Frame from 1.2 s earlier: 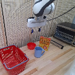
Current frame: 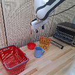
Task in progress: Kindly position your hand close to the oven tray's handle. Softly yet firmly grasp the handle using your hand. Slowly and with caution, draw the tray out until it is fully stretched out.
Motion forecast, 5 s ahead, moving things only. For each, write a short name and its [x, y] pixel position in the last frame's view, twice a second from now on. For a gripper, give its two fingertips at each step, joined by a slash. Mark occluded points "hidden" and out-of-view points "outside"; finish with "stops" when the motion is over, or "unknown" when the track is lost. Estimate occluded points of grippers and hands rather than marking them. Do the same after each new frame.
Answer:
gripper: [43, 29]/[38, 32] [47, 27]/[42, 31] [52, 25]/[47, 30] [57, 25]/[53, 30] [60, 28]/[56, 33] [62, 29]/[58, 33] [64, 31]/[60, 36] [67, 32]/[63, 37] [67, 33]/[63, 37] [68, 35]/[65, 37] [67, 35]/[67, 35]

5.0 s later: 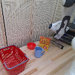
dark metal oven tray: [67, 35] [66, 35] [66, 35] [66, 35] [66, 36] [66, 36] [66, 36] [66, 36] [66, 36] [65, 36] [64, 36]
gripper: [67, 35]/[67, 35] [67, 35]/[67, 35] [66, 35]/[66, 36] [65, 35]/[65, 35] [65, 35]/[64, 36] [64, 36]/[64, 36] [64, 36]/[63, 37] [64, 36]/[63, 37] [63, 36]/[63, 36] [60, 36]/[60, 36] [60, 36]/[58, 38]

